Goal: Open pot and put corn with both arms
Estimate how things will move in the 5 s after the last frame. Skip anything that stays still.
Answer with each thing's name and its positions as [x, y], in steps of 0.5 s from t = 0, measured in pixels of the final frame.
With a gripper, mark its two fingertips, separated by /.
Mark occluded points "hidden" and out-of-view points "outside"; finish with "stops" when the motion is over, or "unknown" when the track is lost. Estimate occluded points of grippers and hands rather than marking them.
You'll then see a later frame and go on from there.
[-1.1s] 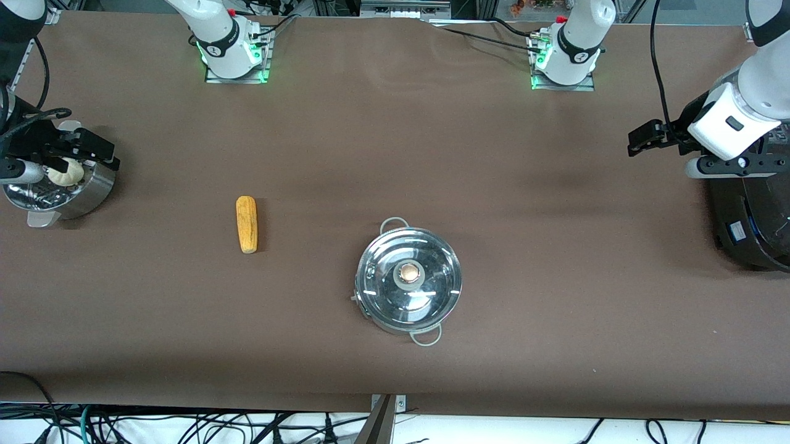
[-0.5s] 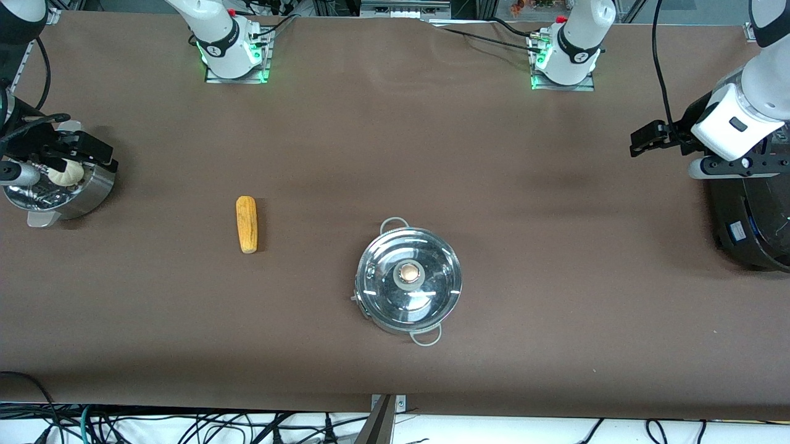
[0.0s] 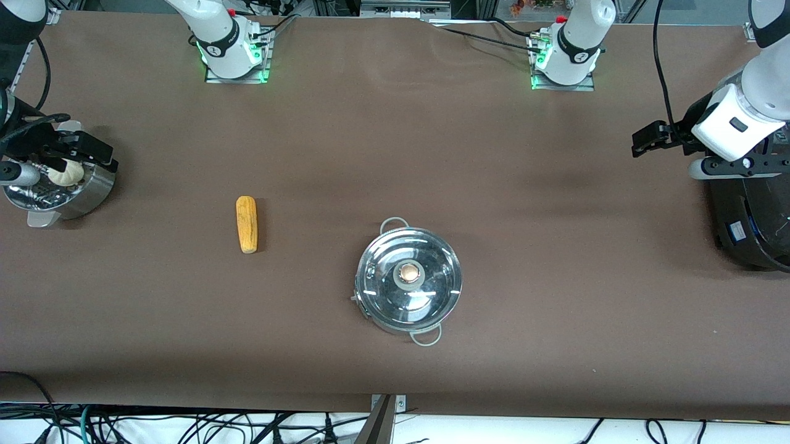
yellow corn cob: [247, 224] [247, 224] [247, 224] [247, 224] [247, 224] [247, 224] [247, 224] [247, 224] [246, 225] [243, 230] [236, 239]
robot's left gripper: [634, 153]/[682, 151] [634, 152]/[682, 151] [632, 152]/[680, 151] [632, 153]/[680, 151] [625, 152]/[673, 151] [539, 188]/[582, 186] [439, 225]/[475, 218] [404, 271]/[437, 262] [391, 281]/[424, 273] [397, 282]/[418, 277] [398, 282]/[418, 278]
robot's right gripper: [68, 168]/[114, 168] [69, 169]/[115, 169] [74, 172]/[120, 173] [74, 172]/[119, 173] [74, 172]/[119, 173] [143, 184]/[184, 181] [203, 223]/[239, 221] [230, 225]/[263, 223] [239, 215]/[262, 214] [231, 220]/[248, 219] [226, 229]/[239, 228]

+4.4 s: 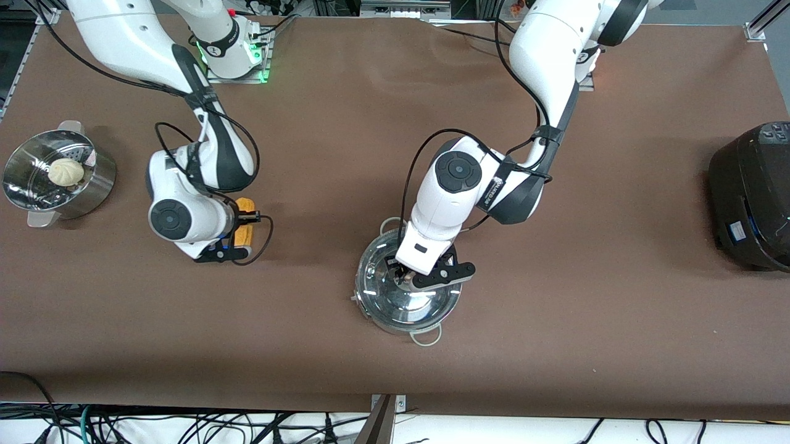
yellow corn cob: [244, 228] [237, 237] [230, 246] [255, 247] [343, 256] [381, 266] [403, 269] [412, 271] [417, 278] [421, 285] [422, 287]
glass pot lid with knob: [409, 277] [409, 277] [409, 277] [448, 269] [553, 233] [568, 231] stops
robot's left gripper: [397, 282]/[418, 277] [398, 282]/[418, 277] [397, 282]/[418, 277] [440, 271]/[463, 267] [549, 232]/[570, 234] [570, 233]/[588, 239] [568, 228]/[583, 235] [569, 225]/[598, 236] [607, 202]/[645, 211] [645, 164]/[690, 172] [671, 154]/[722, 160]
robot's right gripper: [235, 219]/[251, 218] [227, 227]/[240, 226] [228, 235]/[242, 234] [258, 234]/[271, 234] [350, 245]/[362, 247] [401, 257]/[412, 259] [406, 266]/[416, 269] [405, 259]/[431, 262] [360, 259]/[395, 264] [246, 250]/[287, 253] [132, 226]/[178, 226]

